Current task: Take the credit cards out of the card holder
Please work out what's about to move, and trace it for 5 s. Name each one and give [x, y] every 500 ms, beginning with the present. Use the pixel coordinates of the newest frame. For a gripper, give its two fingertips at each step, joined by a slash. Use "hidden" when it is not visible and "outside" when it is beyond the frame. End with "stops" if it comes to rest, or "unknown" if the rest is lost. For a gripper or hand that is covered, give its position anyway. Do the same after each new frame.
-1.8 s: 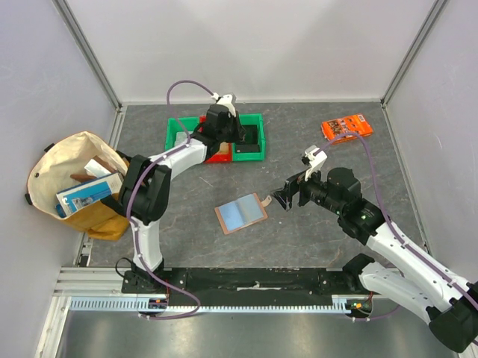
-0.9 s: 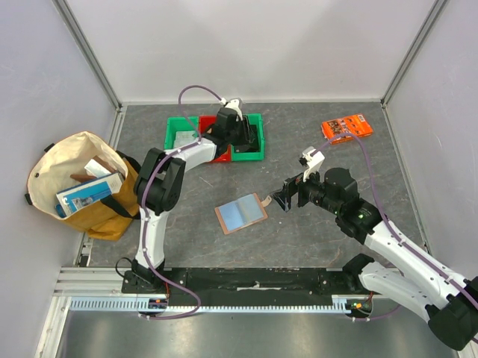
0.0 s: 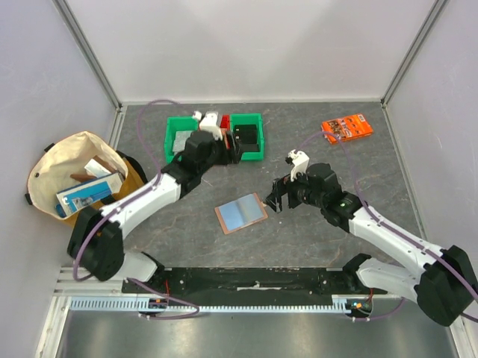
robot's left gripper: [228, 150]/[243, 150] [221, 200]/[234, 200] [220, 213]/[229, 212] [223, 217]/[226, 217] stops
robot's right gripper: [264, 200]/[282, 189] [255, 203]/[271, 196] [244, 206]/[259, 202] [246, 208]/[260, 205] [248, 208]/[259, 206] [244, 204]/[255, 202] [240, 208]/[246, 206] [245, 204]/[260, 199] stops

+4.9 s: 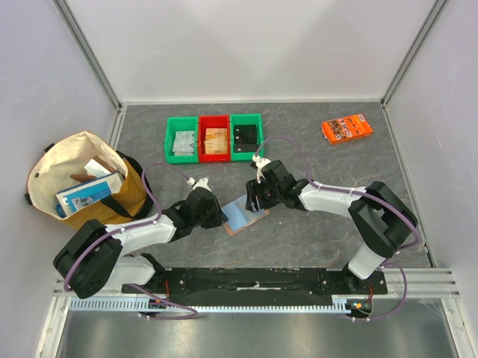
robot's left gripper: [224, 219]/[227, 219] [225, 219]/[227, 219] [225, 219]/[227, 219] [225, 220]/[227, 220] [219, 220]/[222, 219] [220, 207]/[225, 205] [230, 219]/[232, 218] [228, 212]/[230, 210] [233, 201]/[237, 200] [236, 207]/[239, 205] [237, 210]/[241, 208]
robot's right gripper: [247, 207]/[259, 202] [246, 208]/[259, 203] [247, 209]/[255, 206] [237, 214]/[244, 211] [226, 215]/[233, 211] [243, 196]/[250, 192] [251, 207]/[258, 205] [253, 211]/[259, 209] [252, 197]/[255, 197] [256, 201]/[258, 201] [256, 201]/[257, 201]

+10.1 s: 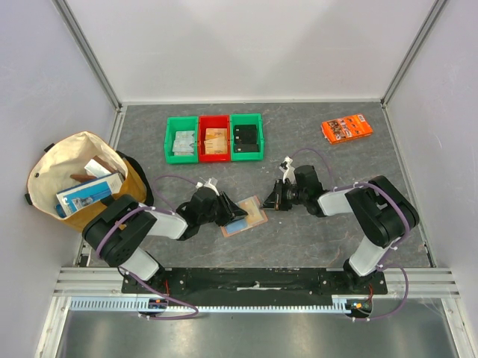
robot's left gripper: [243, 215]/[246, 213] [242, 215]/[246, 212] [242, 215]/[245, 212] [241, 216]/[241, 216] [233, 214]/[233, 214] [229, 218]/[230, 217] [229, 217]/[230, 217] [230, 218]/[230, 217] [228, 217]/[230, 216] [225, 221]/[226, 221] [226, 221]/[226, 220]
robot's right gripper: [261, 207]/[261, 207] [258, 207]/[258, 207] [256, 208]/[256, 208] [255, 207]/[255, 207] [256, 208]/[258, 208] [253, 212]/[259, 211] [253, 214]/[256, 213] [250, 212]/[251, 212] [252, 213]/[258, 212] [250, 210]/[254, 208] [248, 213]/[252, 211]

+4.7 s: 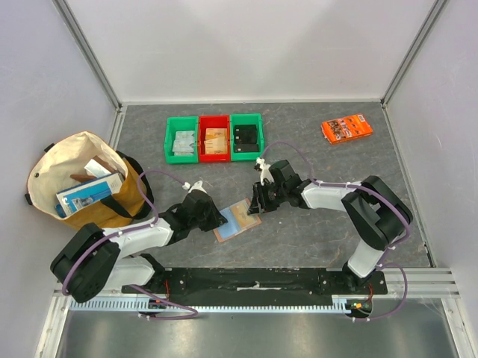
robot's left gripper: [226, 220]/[226, 220] [226, 221]/[226, 221] [226, 220]/[226, 220] [226, 220]/[226, 220] [226, 220]/[226, 220] [226, 220]/[226, 220] [225, 220]/[227, 219] [231, 216]/[234, 214] [235, 216]/[236, 215] [235, 216]/[235, 216] [232, 220]/[232, 220]

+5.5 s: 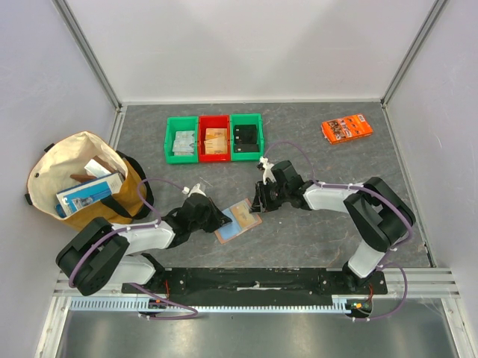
robot's right gripper: [251, 210]/[255, 209] [251, 209]/[256, 208] [251, 215]/[254, 213] [251, 216]/[254, 215] [250, 217]/[252, 216] [243, 213]/[246, 211] [240, 215]/[243, 214] [236, 217]/[237, 217] [233, 221]/[235, 220] [231, 218]/[231, 218] [232, 220]/[236, 218]

